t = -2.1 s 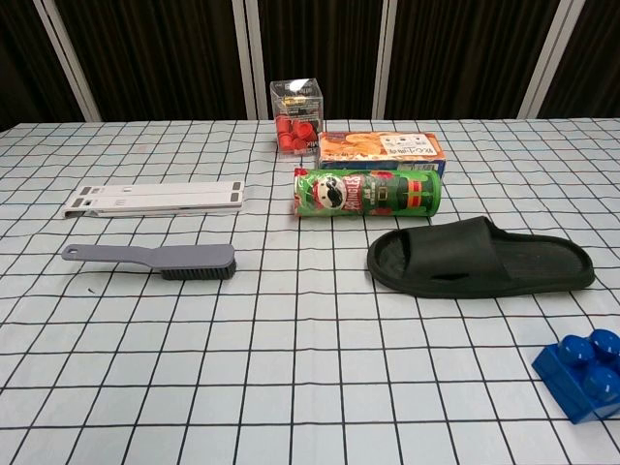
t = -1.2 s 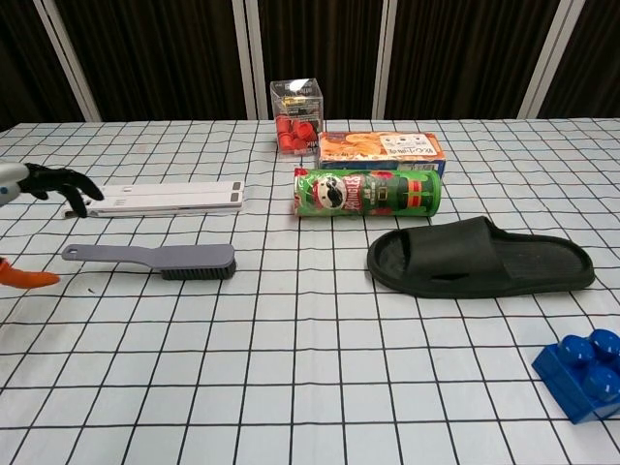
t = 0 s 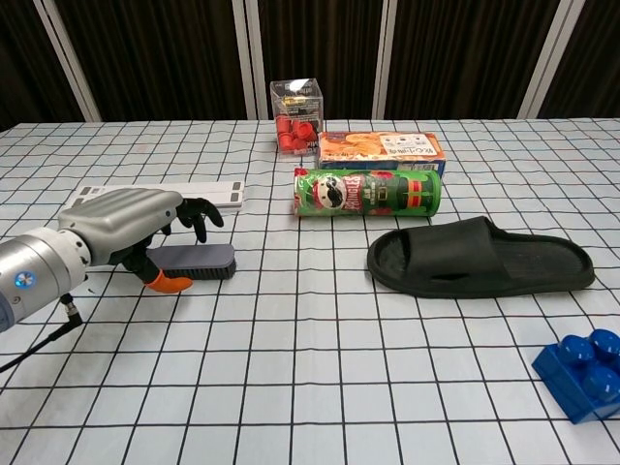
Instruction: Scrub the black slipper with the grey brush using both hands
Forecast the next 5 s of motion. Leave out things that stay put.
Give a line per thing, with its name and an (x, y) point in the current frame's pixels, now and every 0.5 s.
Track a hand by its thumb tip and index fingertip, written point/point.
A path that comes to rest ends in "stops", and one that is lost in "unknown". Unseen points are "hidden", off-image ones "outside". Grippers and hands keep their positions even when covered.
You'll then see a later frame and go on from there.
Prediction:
grey brush: (155, 260) (154, 261) (153, 264) (155, 264) (158, 265) (183, 224) (252, 215) (312, 208) (340, 210) (376, 227) (408, 230)
left robot hand: (191, 282)/(222, 225) (191, 280)/(219, 230) (194, 276)/(217, 238) (197, 275)/(219, 238) (201, 276)/(214, 246) (223, 231)/(235, 201) (288, 221)/(298, 193) (345, 213)/(352, 187) (371, 215)/(377, 189) (407, 234)/(414, 207) (439, 237)/(443, 210)
right robot hand: outside outside outside outside outside outside (606, 242)/(560, 196) (540, 281)/(459, 238) (498, 286)/(424, 249) (491, 300)/(419, 264) (485, 308)/(415, 271)

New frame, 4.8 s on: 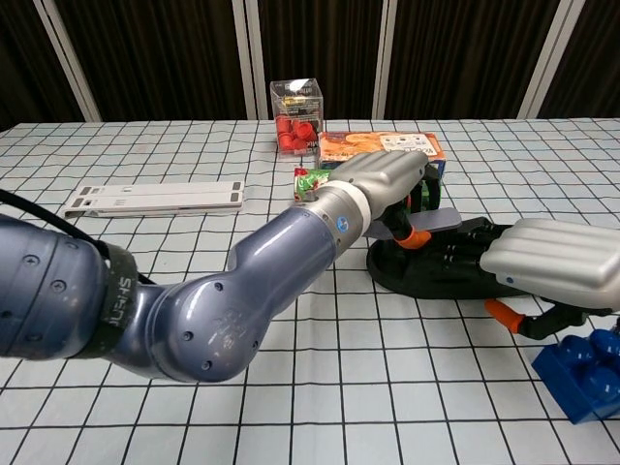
grey brush: (398, 228) (423, 232) (409, 235) (410, 226) (430, 234) (416, 241) (413, 243) (415, 244) (403, 246) (400, 233) (265, 213)
black slipper: (480, 261) (494, 269) (495, 269) (496, 269) (497, 270) (497, 272) (498, 272) (503, 273) (505, 272) (510, 273) (511, 273)
left robot hand: (429, 235)/(435, 208) (453, 239)/(456, 213) (439, 242)/(442, 217) (440, 232)/(444, 206) (459, 241)/(462, 215) (446, 249)/(449, 223) (444, 252)/(448, 226) (446, 252)/(450, 226) (433, 254)/(439, 228) (431, 239)/(441, 213) (312, 219)/(331, 192)
right robot hand: (486, 303)/(417, 267) (483, 316)/(414, 277) (484, 317)/(414, 278) (483, 320)/(414, 280) (485, 323)/(416, 283) (486, 325)/(416, 285) (488, 324)/(418, 284) (494, 322)/(423, 282) (498, 314)/(427, 276) (505, 291)/(433, 258) (569, 232)/(493, 186)

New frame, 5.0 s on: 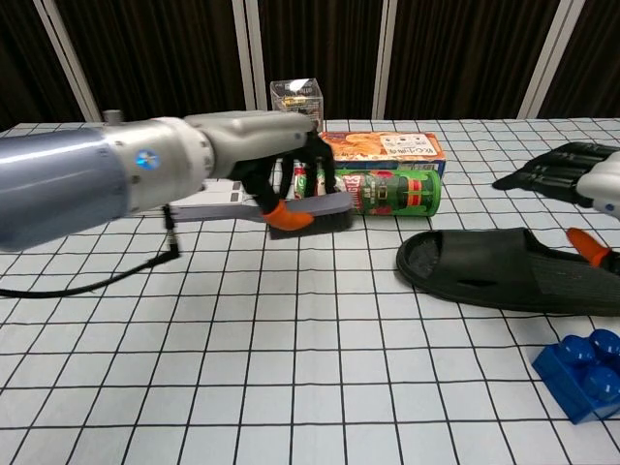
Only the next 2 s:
grey brush: (265, 213) (108, 244) (53, 277) (87, 287) (87, 287)
left robot hand: (312, 219)/(331, 192) (149, 256)/(178, 226) (91, 289)/(120, 260) (115, 301)/(173, 189) outside

